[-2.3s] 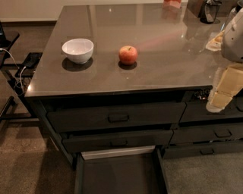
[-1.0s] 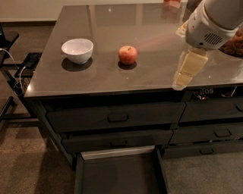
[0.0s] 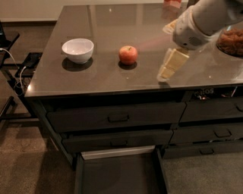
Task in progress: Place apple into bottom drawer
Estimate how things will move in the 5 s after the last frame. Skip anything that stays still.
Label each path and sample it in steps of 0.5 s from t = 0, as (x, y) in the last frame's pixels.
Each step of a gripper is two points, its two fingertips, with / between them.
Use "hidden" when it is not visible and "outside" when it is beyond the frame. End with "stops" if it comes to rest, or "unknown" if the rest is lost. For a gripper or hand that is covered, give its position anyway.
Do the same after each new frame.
robot gripper: (161, 79)/(164, 29) (155, 74)/(161, 29) (147, 70)/(156, 31) (139, 67)/(149, 33) (129, 64)/(140, 32) (125, 66)/(137, 36) (123, 66)/(134, 39) (122, 64)/(132, 41) (122, 62)/(129, 44) (122, 61)/(127, 46) (125, 61)/(130, 45)

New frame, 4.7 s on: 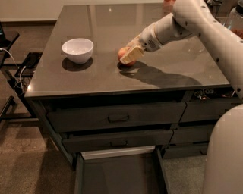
red apple: (127, 57) (131, 56) (140, 57) (150, 69) (159, 88) (160, 110) (156, 114) (149, 131) (146, 140) (143, 147) (140, 149)
robot gripper: (122, 61)/(127, 46) (127, 61)/(131, 44) (136, 64)/(139, 44) (146, 78)/(150, 55) (153, 98)/(159, 74) (152, 119)/(161, 96) (150, 124)/(158, 101) (142, 141)/(151, 118) (138, 149)/(148, 128) (135, 156)/(145, 135) (132, 159)/(141, 137)

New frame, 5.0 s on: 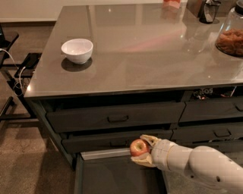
red apple: (140, 149) (139, 149) (137, 152) (138, 157) (138, 159) (136, 161) (135, 166) (133, 169) (130, 172) (129, 174) (129, 174)
robot gripper: (132, 159)/(141, 137) (132, 160)/(139, 138) (132, 163)/(137, 142) (134, 167)/(137, 147) (134, 168)/(137, 149) (132, 170)/(135, 151) (130, 174)/(134, 156) (129, 177)/(133, 160) (126, 179)/(130, 164) (125, 181)/(129, 166) (125, 181)/(129, 167)

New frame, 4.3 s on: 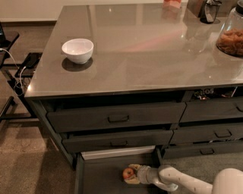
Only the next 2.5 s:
robot gripper: (125, 181)/(129, 166) (125, 181)/(129, 167) (125, 182)/(129, 167) (125, 182)/(129, 167) (125, 185)/(133, 164) (125, 188)/(136, 160)

